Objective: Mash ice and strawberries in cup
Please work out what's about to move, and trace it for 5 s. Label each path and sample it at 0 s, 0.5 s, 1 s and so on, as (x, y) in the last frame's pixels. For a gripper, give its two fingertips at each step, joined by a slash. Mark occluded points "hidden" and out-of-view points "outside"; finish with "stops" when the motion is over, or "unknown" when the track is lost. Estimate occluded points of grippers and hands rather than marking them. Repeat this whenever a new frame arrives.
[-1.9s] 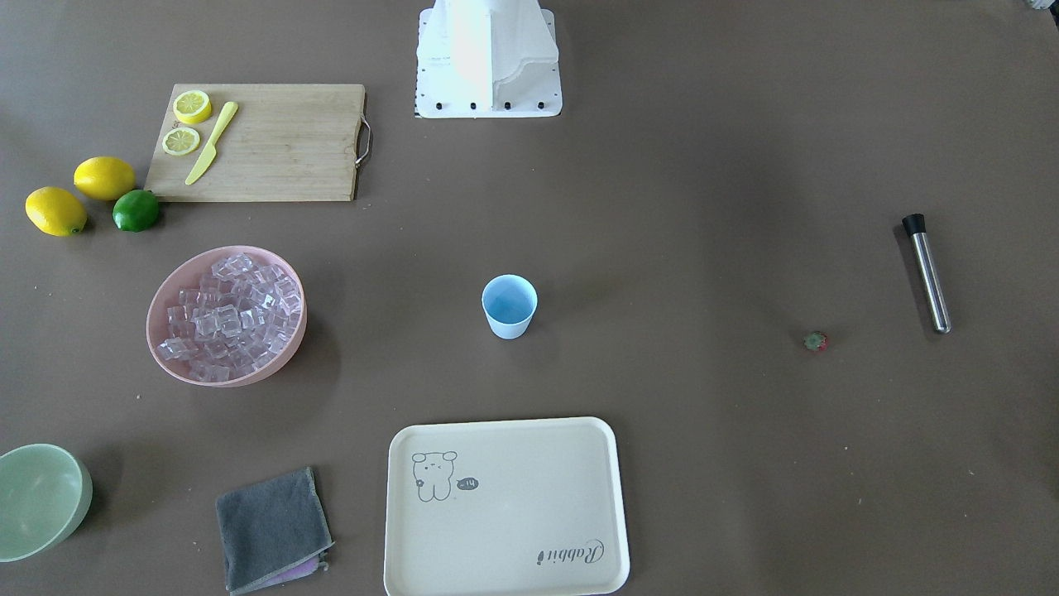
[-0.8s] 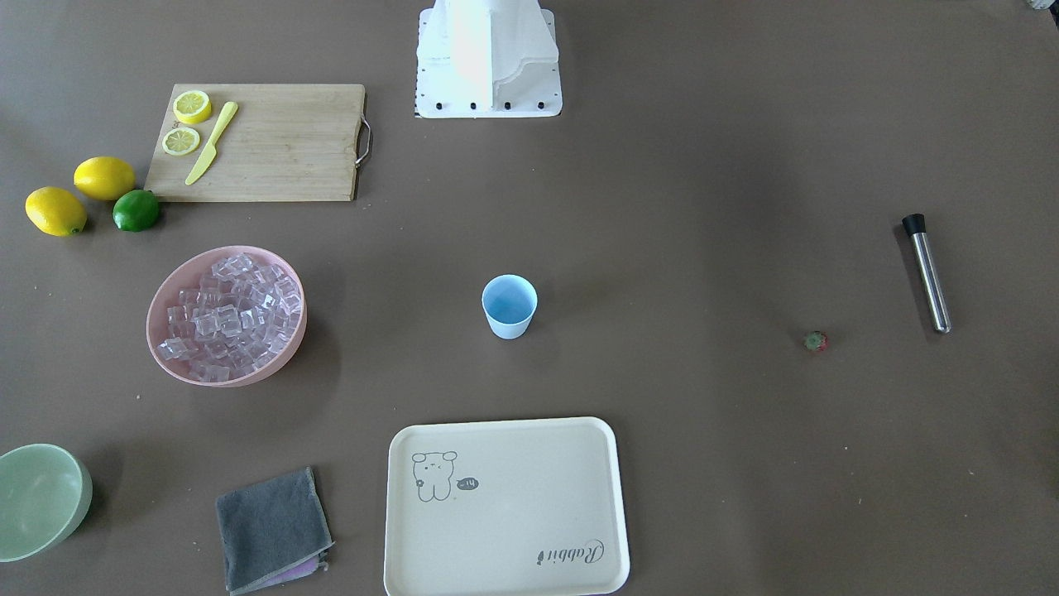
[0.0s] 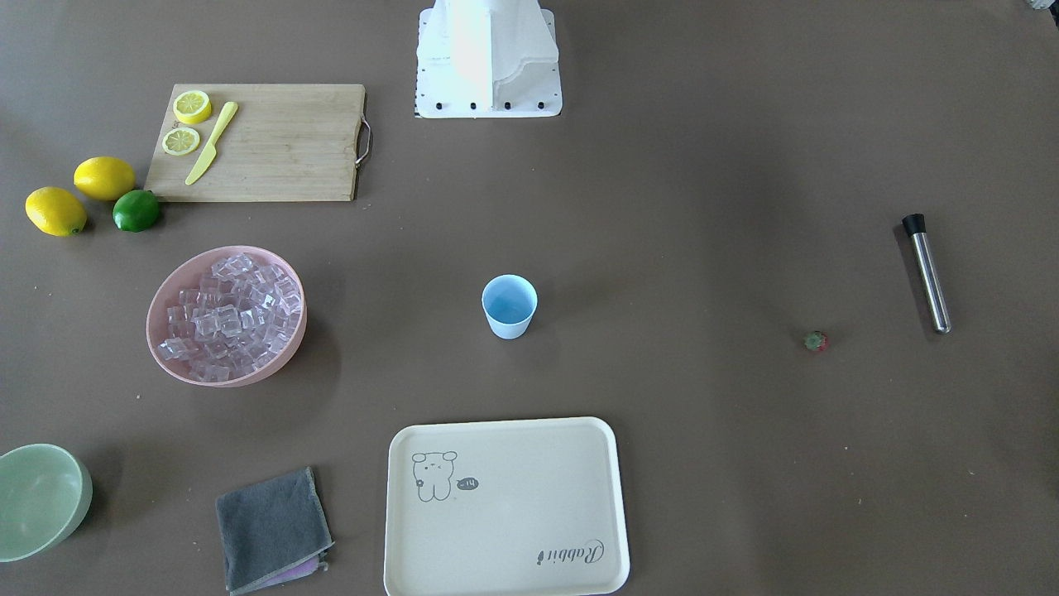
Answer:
robot's right gripper: outside outside outside (38, 287)/outside (175, 295)/(97, 315) (237, 298)/(165, 316) (238, 314)/(174, 330) (240, 315)/(188, 329) (234, 316)/(192, 328) (233, 317)/(195, 327) (222, 320)/(202, 326)

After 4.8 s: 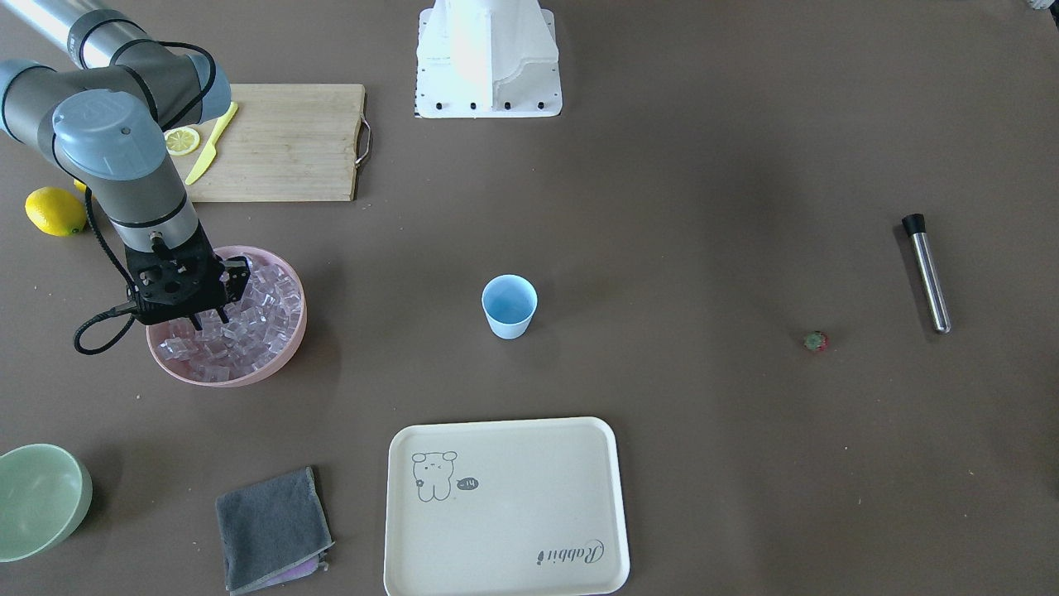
clear ice cube: (210, 324) (208, 326) (209, 328) (243, 329) (369, 318) (483, 308) (492, 309) (502, 310) stops
robot's right gripper: (228, 318)/(197, 326) (221, 320)/(201, 326) (217, 324)/(197, 329) (255, 324)/(234, 329) (376, 315)/(355, 319) (495, 301)/(476, 304) (520, 292)/(502, 295) (527, 291)/(494, 297) (503, 294)/(437, 306) (378, 316)/(308, 329) (290, 327)/(217, 341)

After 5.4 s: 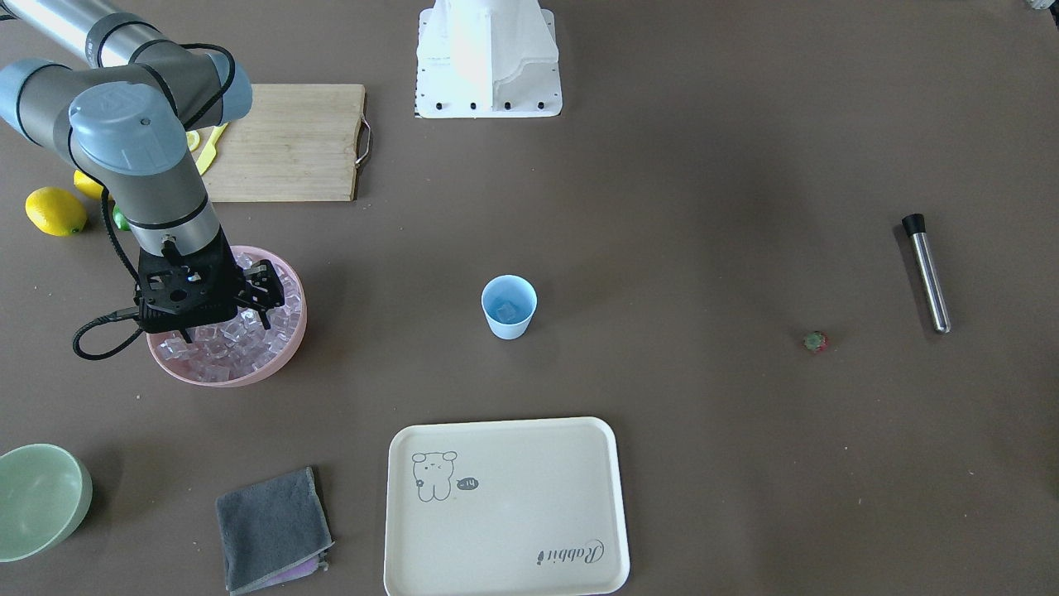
clear ice cube: (240, 339) (240, 339) (240, 339) (240, 339) (240, 339) (246, 338) (255, 336) (264, 335) (363, 325) (469, 315) (520, 310)
robot's right gripper: (266, 326)/(195, 338) (270, 325)/(205, 337) (267, 328)/(204, 338) (269, 330)/(211, 340) (258, 334)/(222, 340) (252, 335)/(230, 339) (252, 336)/(233, 339) (273, 335)/(254, 338) (386, 335)/(367, 338) (517, 326)/(498, 327) (534, 319)/(516, 321)

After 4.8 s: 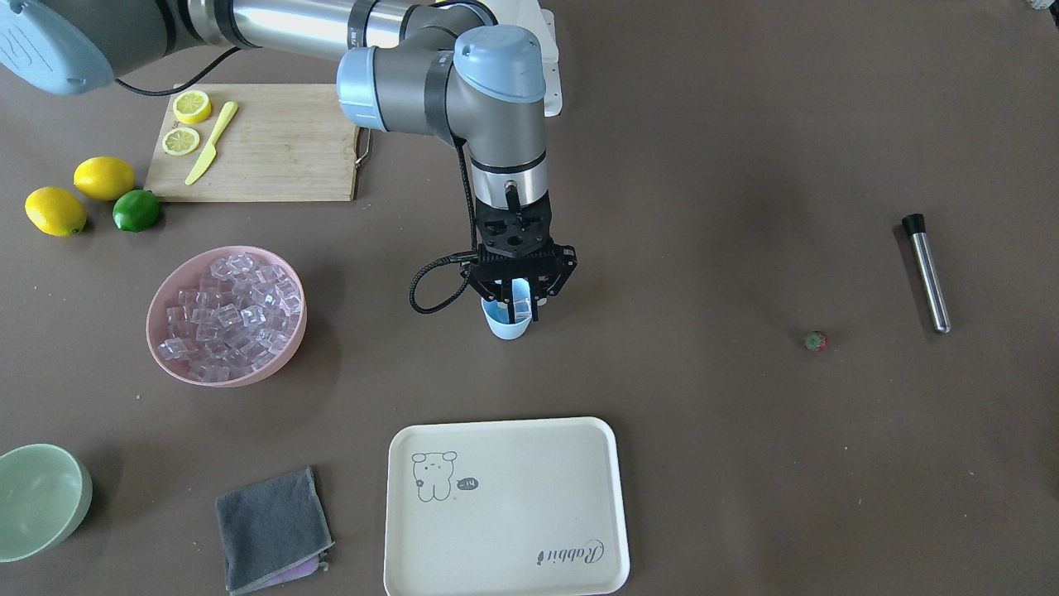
robot's right gripper: (533, 320)/(515, 322) (531, 318)/(513, 319) (532, 312)/(503, 315) (490, 296)/(422, 303) (345, 316)/(272, 326) (235, 316)/(159, 326) (230, 308)/(154, 318) (251, 281)/(179, 286) (258, 276)/(190, 276) (255, 275)/(211, 275) (257, 271)/(223, 272)

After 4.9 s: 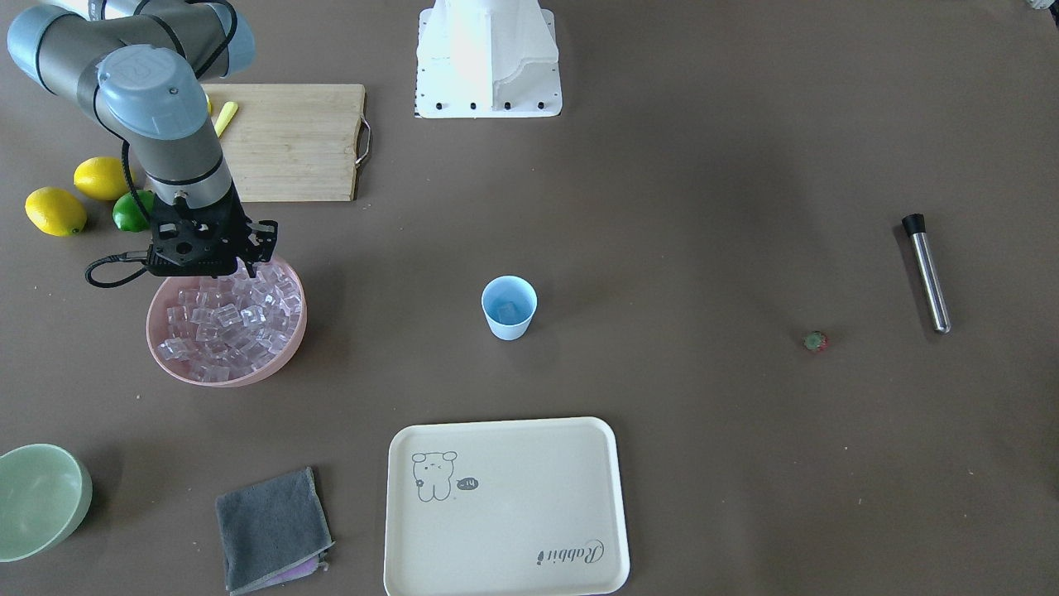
clear ice cube: (238, 267) (246, 264) (247, 262) hidden hidden hidden hidden hidden hidden (399, 308) (445, 305)
robot's right gripper: (254, 273)/(219, 273) (264, 265)/(229, 266) (258, 265)/(223, 265) (265, 256)/(231, 257) (264, 253)/(235, 254) (264, 255)/(235, 256) (259, 258)/(237, 258) (253, 263)/(232, 263) (266, 267)/(244, 268) (366, 295)/(343, 296) (493, 321)/(471, 322)

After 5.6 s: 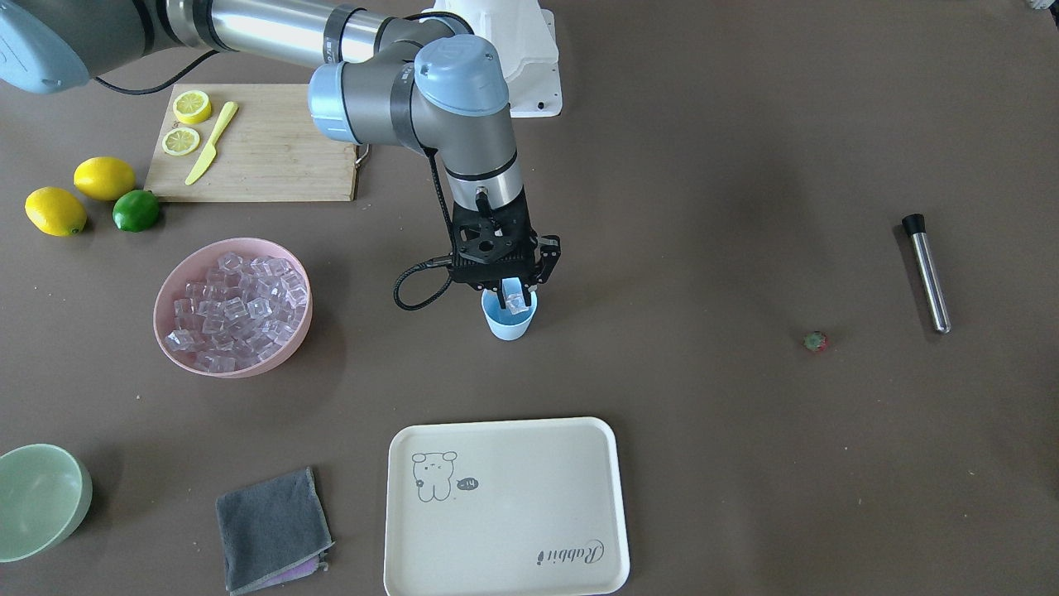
robot's left gripper: outside outside outside/(1044, 274) (955, 315)/(891, 310) (881, 322)/(820, 315) (877, 331)/(816, 324) (875, 331)/(815, 324) (875, 330)/(815, 325) (862, 343)/(805, 337) (850, 350)/(794, 343) (839, 349)/(790, 343)
robot's right gripper: (527, 304)/(507, 306) (510, 302)/(479, 305) (470, 278)/(402, 284) (265, 266)/(186, 276) (9, 267)/outside outside outside outside outside outside outside

